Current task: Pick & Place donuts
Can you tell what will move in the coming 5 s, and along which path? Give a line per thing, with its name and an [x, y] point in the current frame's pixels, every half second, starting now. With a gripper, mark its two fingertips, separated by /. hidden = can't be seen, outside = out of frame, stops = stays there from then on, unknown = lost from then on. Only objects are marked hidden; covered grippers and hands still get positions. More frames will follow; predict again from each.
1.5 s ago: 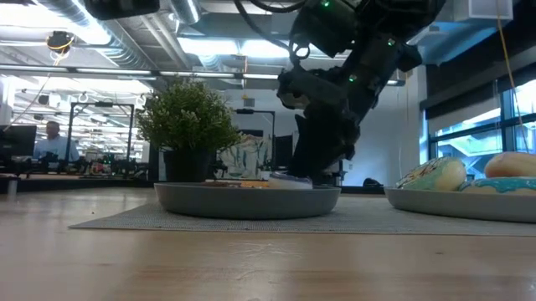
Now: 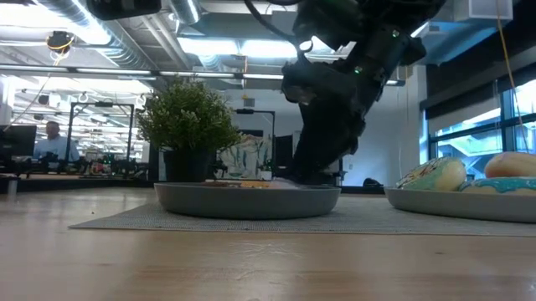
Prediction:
robot's left gripper: outside outside outside outside [139, 5]/outside [133, 36]/[125, 17] [142, 70]/[136, 52] [145, 76]/[144, 64] stops
robot's right gripper: [296, 177]/[301, 181] [294, 130]/[298, 140] outside/[403, 7] outside [453, 10]/[440, 27] [454, 19]/[443, 34] [444, 35]/[433, 48] [444, 42]/[433, 55] [436, 60]/[427, 70] stops

